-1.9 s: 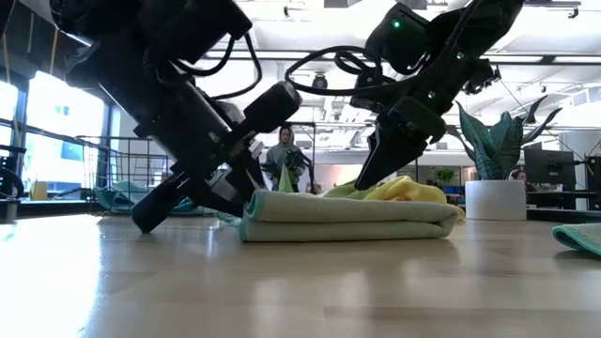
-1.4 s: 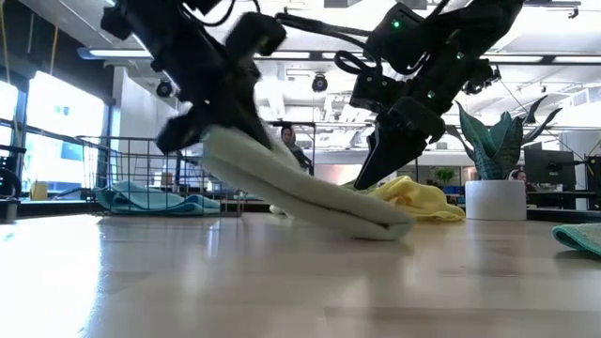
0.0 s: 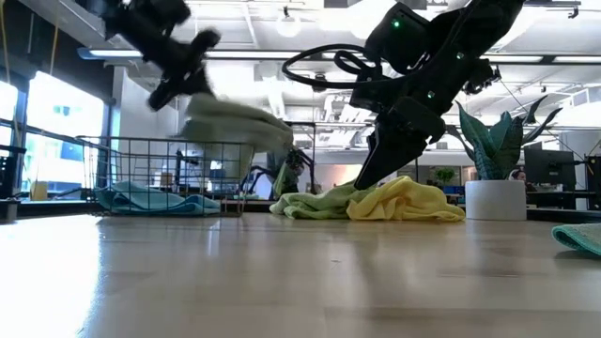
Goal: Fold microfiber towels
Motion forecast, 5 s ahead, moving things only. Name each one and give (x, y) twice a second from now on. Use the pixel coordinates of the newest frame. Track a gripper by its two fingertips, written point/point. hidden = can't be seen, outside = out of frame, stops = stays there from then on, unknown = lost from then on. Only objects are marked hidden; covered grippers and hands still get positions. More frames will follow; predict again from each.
pale green folded towel: (235, 139) (192, 171) (165, 185) (157, 186) stops
blue microfiber towel: hidden hidden hidden hidden hidden hidden hidden hidden (49, 216) (54, 217) (63, 220)
robot's left gripper: (215, 97)/(215, 97) (164, 153)/(164, 153) (143, 161)/(143, 161) (139, 161)/(146, 161) (183, 105)/(198, 95) (147, 77)/(155, 48) outside outside (134, 191)/(133, 180) (239, 152)/(234, 134) (76, 179)/(13, 168)

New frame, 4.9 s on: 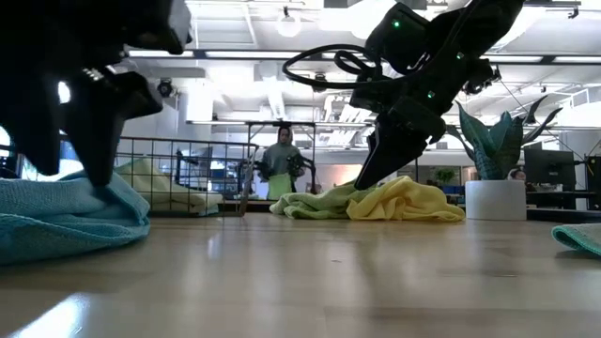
blue microfiber towel: (58, 218) (80, 227) (112, 235) (131, 240) (131, 240) (131, 240) (129, 237) (130, 236) (136, 239) (135, 242) (142, 234)
robot's left gripper: (90, 166)/(39, 153) (127, 231)/(71, 233) (365, 189)/(374, 187) (352, 127)/(357, 112) (171, 168)/(165, 150) (240, 149)/(241, 153) (257, 183)/(256, 199) (243, 186)/(242, 198) (232, 193)/(232, 196) (249, 179)/(249, 179) (270, 154)/(270, 154)
robot's right gripper: (359, 187)/(357, 188) (359, 187)/(357, 188) (359, 187)/(357, 188) (359, 187)/(357, 188) (350, 180)/(349, 182) (319, 145)/(326, 158) (343, 142)/(350, 151) (343, 143)/(354, 155) (315, 171)/(328, 185) (323, 186)/(339, 208) (326, 197)/(343, 220)

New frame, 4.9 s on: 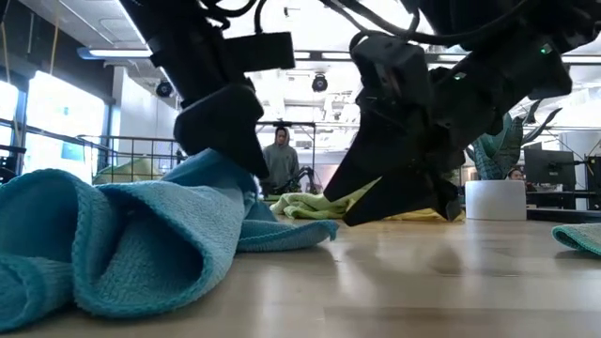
blue microfiber towel: (141, 237) (145, 226) (149, 214) (152, 215) (151, 213) (152, 220) (145, 232) (141, 239) (141, 239) (141, 239) (145, 228)
robot's left gripper: (265, 161)/(265, 161) (292, 112)/(292, 112) (284, 87)/(284, 87) (260, 90)/(260, 90) (260, 87)/(260, 87) (281, 59)/(281, 59) (255, 65)/(255, 65) (215, 118)/(212, 126) (225, 139)/(221, 152) (237, 165)/(237, 169) (246, 170)/(246, 170)
robot's right gripper: (327, 197)/(344, 220) (304, 207)/(321, 233) (304, 218)/(319, 243) (320, 213)/(335, 239) (332, 219)/(352, 247) (324, 220)/(347, 246) (338, 234)/(357, 254) (340, 235)/(354, 251) (341, 237)/(355, 252) (341, 237)/(354, 251) (339, 222)/(341, 233)

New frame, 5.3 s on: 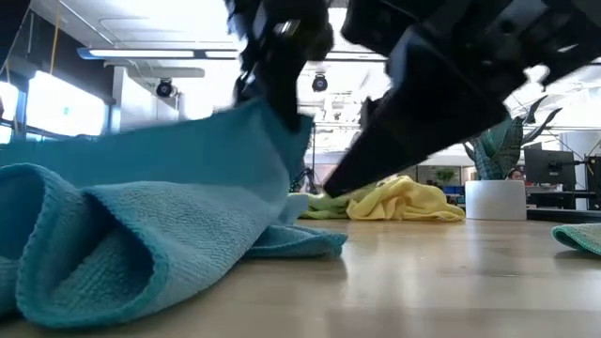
blue microfiber towel: (150, 212) (163, 192) (177, 171) (171, 169) (171, 166) (175, 162) (188, 155) (211, 153) (235, 151) (271, 140) (311, 127)
robot's left gripper: (294, 117)/(294, 117) outside outside outside outside outside outside outside outside outside outside
robot's right gripper: (339, 181)/(330, 191) (386, 130)/(392, 126) (319, 120)/(321, 120) (326, 175)/(323, 174) (335, 166)/(337, 179) (306, 190)/(311, 200) (293, 208)/(298, 222) (295, 205)/(299, 221) (301, 219)/(301, 221) (386, 211)/(386, 211) (457, 109)/(457, 109)

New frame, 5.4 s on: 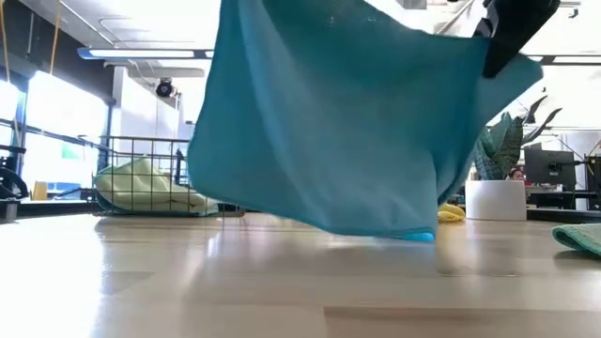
blue microfiber towel: (343, 117) (343, 117) (343, 117) (344, 125) (351, 166) (349, 192) (335, 197) (323, 203) (322, 213) stops
robot's left gripper: outside outside (267, 3)/(267, 3) (264, 18)/(264, 18) (265, 68)/(265, 68) (236, 141)/(236, 141) (220, 153)/(220, 153) (215, 178)/(215, 178) (213, 184)/(213, 184) (216, 173)/(216, 173) (214, 167)/(214, 167)
robot's right gripper: (488, 77)/(488, 77) (495, 62)/(495, 62) (459, 73)/(459, 73) (459, 83)/(459, 83) (526, 145)/(526, 145) (556, 169)/(556, 169) (460, 175)/(460, 175) (433, 176)/(433, 176) (434, 215)/(434, 215) (423, 207)/(423, 207) (421, 207)/(421, 207)

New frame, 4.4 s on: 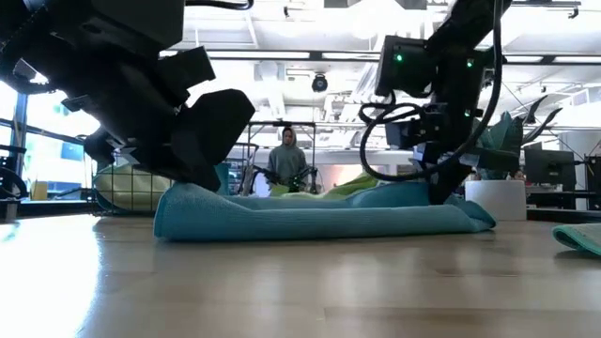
blue microfiber towel: (323, 216) (321, 215) (320, 213) (318, 218) (317, 220) (317, 221) (318, 221) (320, 221) (323, 221) (329, 221) (309, 224)
robot's left gripper: (216, 174)/(216, 174) (216, 169)/(216, 169) (200, 180)/(200, 180) (201, 180)/(203, 181) (207, 156)/(218, 167) (228, 114)/(236, 123) (223, 170)/(226, 178) (201, 214)/(202, 218) (193, 225)/(193, 225) (191, 228)/(191, 228) (172, 232)/(171, 233)
robot's right gripper: (429, 213)/(429, 213) (421, 207)/(421, 207) (414, 205)/(414, 205) (418, 208)/(410, 202) (439, 182)/(432, 180) (469, 195)/(464, 193) (471, 217)/(469, 211) (470, 218)/(469, 215) (495, 201)/(495, 200) (511, 203)/(509, 202) (486, 185)/(478, 182)

